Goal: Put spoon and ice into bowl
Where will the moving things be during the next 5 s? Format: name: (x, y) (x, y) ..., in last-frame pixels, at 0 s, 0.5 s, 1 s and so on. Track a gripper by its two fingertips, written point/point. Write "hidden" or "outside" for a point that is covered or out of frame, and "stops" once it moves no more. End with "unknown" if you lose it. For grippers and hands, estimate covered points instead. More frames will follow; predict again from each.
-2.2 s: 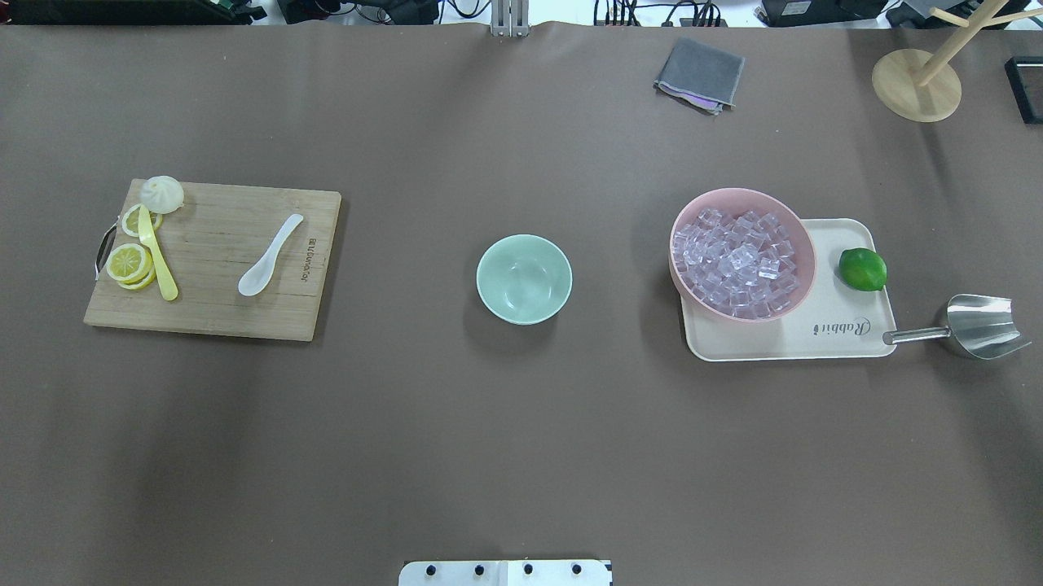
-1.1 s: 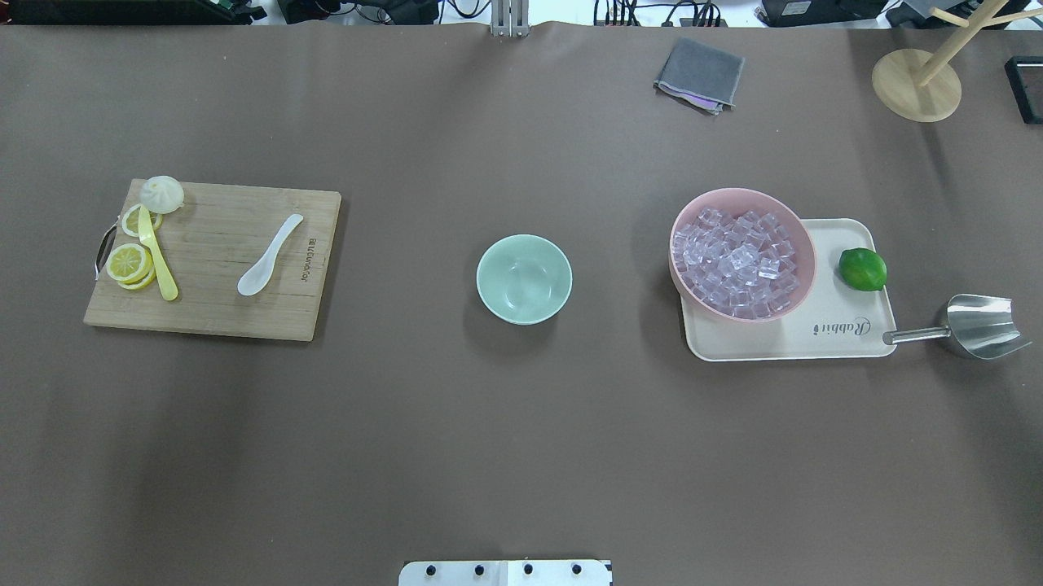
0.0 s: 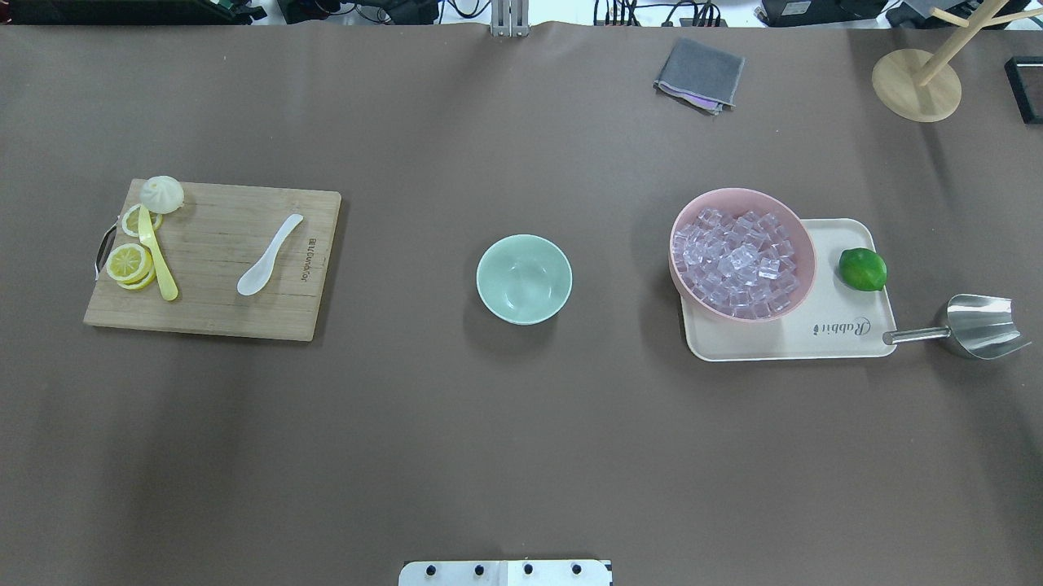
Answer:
clear ice cube: (741, 257) (741, 257) (741, 257) (741, 257) (741, 257) (741, 257) (741, 258) (734, 253) (718, 240) (616, 245) (544, 282)
robot's left gripper: outside outside outside outside outside outside outside outside outside (22, 164)/(85, 153) (146, 168)/(207, 160)
robot's right gripper: outside (1006, 251)/outside (800, 231)/(858, 228) (734, 254)/(786, 263) (729, 253)/(771, 267) (721, 251)/(756, 264) (726, 253)/(753, 263) (727, 252)/(742, 258) (689, 226)/(705, 232) (593, 223)/(609, 231) (539, 281)/(555, 287)

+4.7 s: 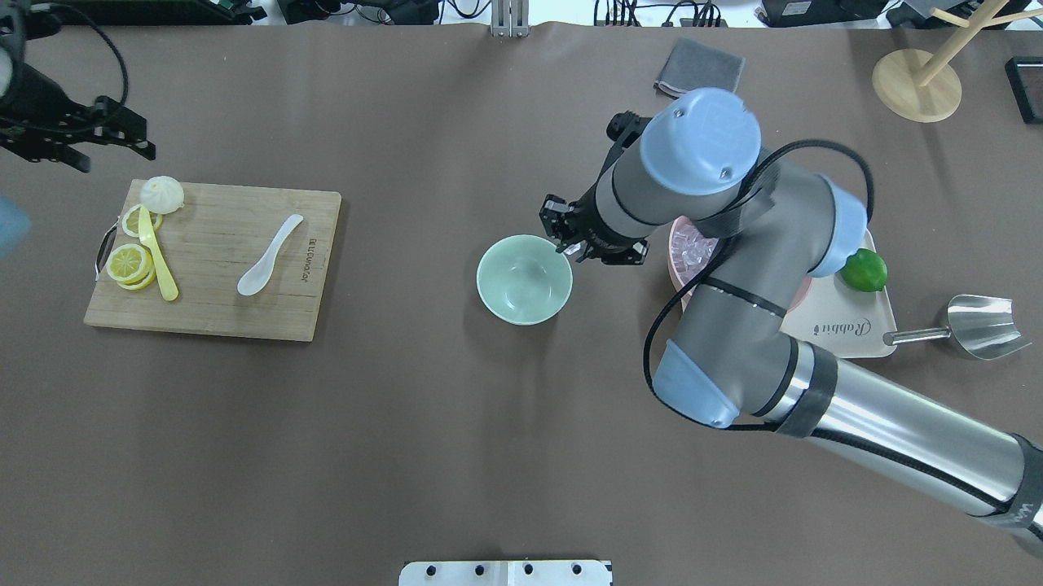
white ceramic spoon: (267, 257) (267, 257) (267, 257) (268, 258) (268, 259) (272, 260) (331, 256) (398, 257) (476, 263) (518, 267) (517, 267)
clear ice cube: (570, 249) (533, 292) (519, 295) (524, 295) (529, 296) stops
robot's left gripper: (81, 164)/(143, 154) (170, 170)/(229, 164) (213, 184)/(269, 182) (247, 209)/(297, 214) (257, 229)/(288, 236) (274, 248)/(293, 253) (303, 243)/(306, 244) (427, 242)/(431, 242) (516, 243)/(520, 242) (469, 241)/(506, 236) (270, 201)/(331, 202)
robot's right gripper: (567, 244)/(583, 251) (531, 293)/(547, 299) (511, 271)/(561, 294) (558, 213)/(618, 240) (609, 186)/(671, 214) (623, 181)/(684, 209) (629, 177)/(691, 205) (728, 166)/(789, 191) (806, 167)/(868, 184) (810, 176)/(871, 192) (834, 196)/(895, 202)

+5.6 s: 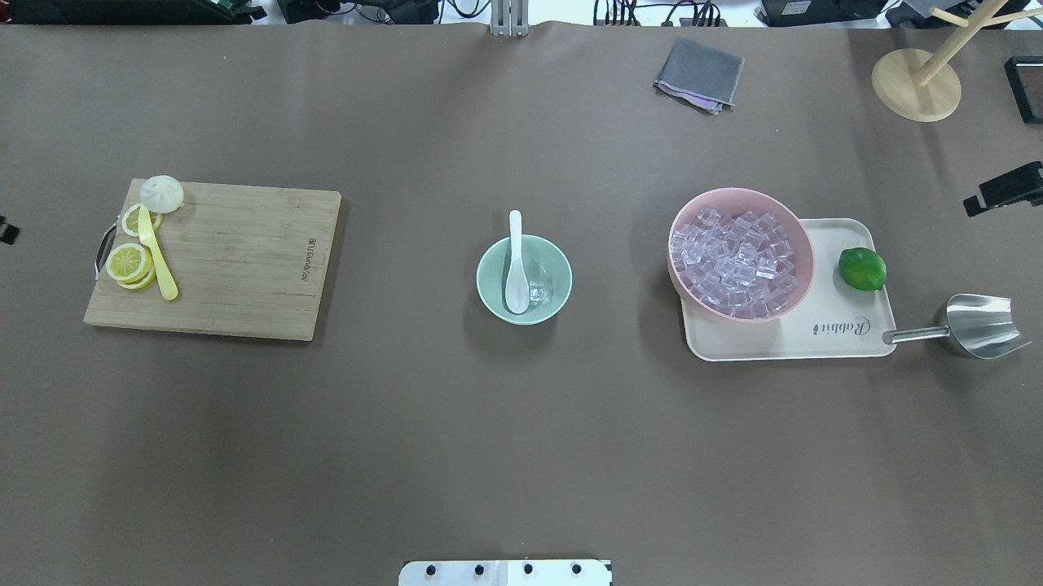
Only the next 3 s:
robot's left gripper: outside/(24, 235) outside outside outside outside stops
robot's right gripper: (967, 209)/(1027, 199) (1027, 235)/outside (1041, 249)/outside outside outside outside outside

